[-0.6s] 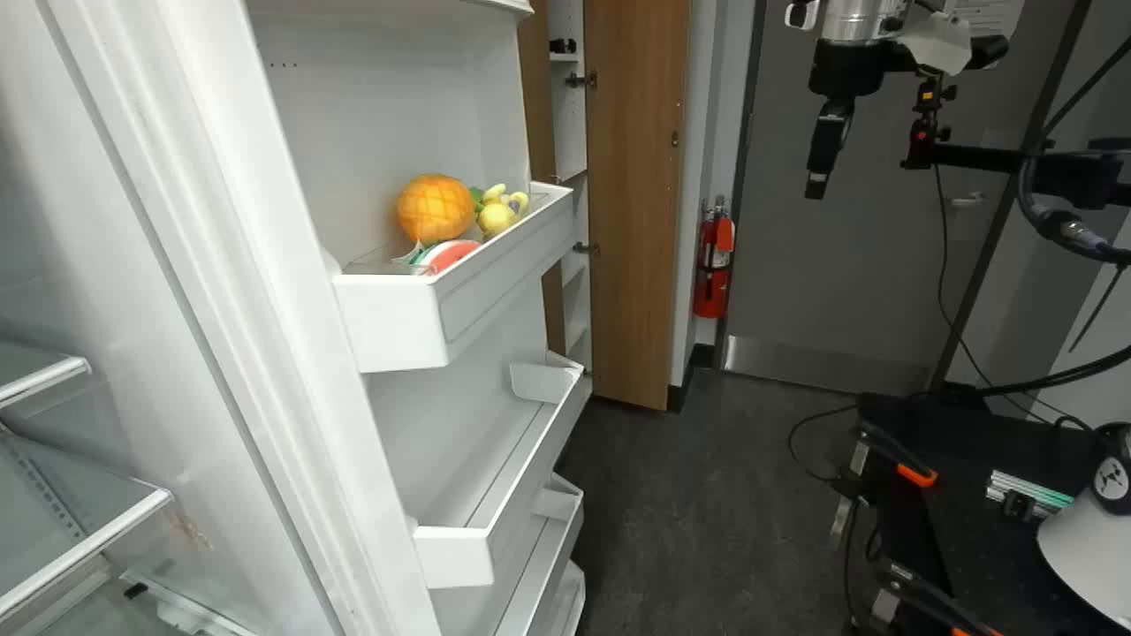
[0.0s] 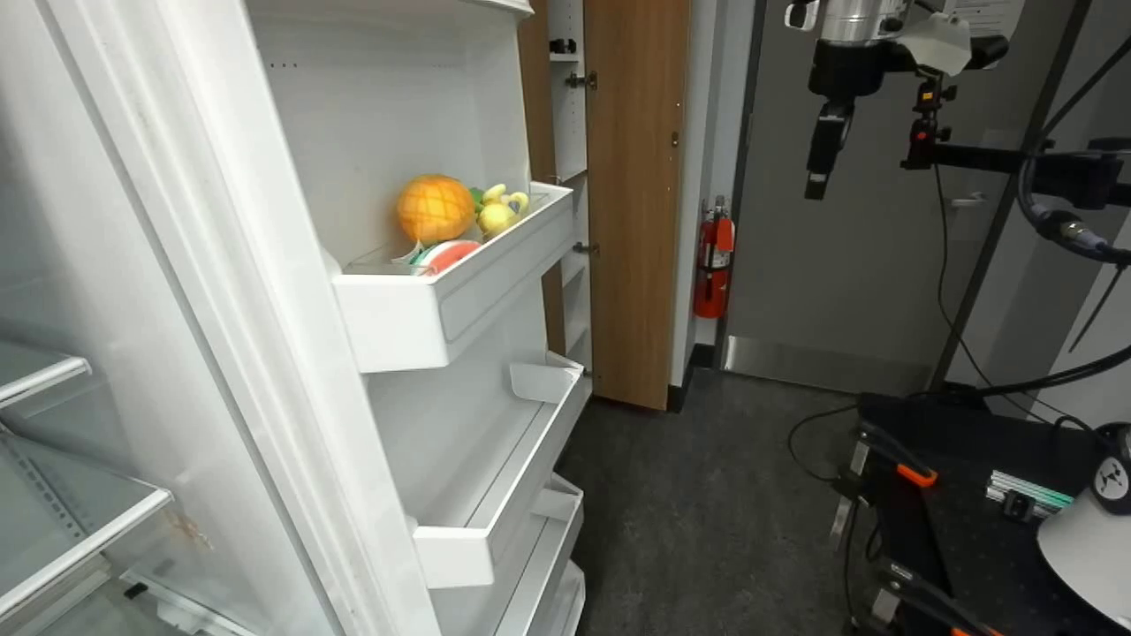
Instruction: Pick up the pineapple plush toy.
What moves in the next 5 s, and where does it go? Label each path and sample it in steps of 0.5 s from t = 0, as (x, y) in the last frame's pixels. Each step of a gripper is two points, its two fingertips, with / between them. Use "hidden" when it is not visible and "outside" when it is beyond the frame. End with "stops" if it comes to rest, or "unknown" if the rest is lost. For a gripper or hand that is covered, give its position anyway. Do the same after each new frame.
gripper: (825, 166)/(814, 194) (825, 166)/(814, 194) (825, 167)/(814, 195) (795, 162)/(782, 187) (736, 159)/(710, 173) (707, 158)/(677, 167) (706, 159)/(675, 168) (642, 170)/(600, 171) (558, 168)/(507, 160) (514, 165)/(459, 155) (479, 180)/(421, 171)

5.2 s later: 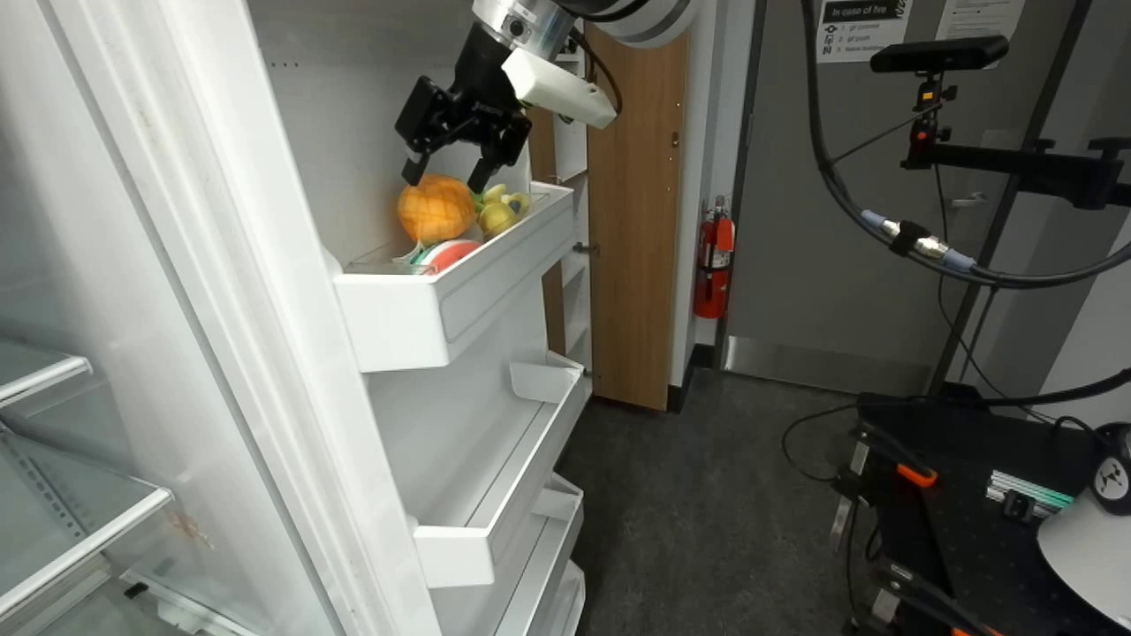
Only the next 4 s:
pineapple plush toy: (438, 208) (443, 210) (445, 207) (445, 192) (462, 166) (501, 147) (520, 147) (533, 152) (541, 155)
gripper: (473, 187)/(414, 180) (478, 194)/(439, 198) (458, 193)/(450, 194) (457, 180)/(455, 181) (475, 147)/(473, 148) (519, 126)/(517, 127) (547, 127)/(545, 128) (557, 135)/(555, 135) (558, 134)/(557, 135)

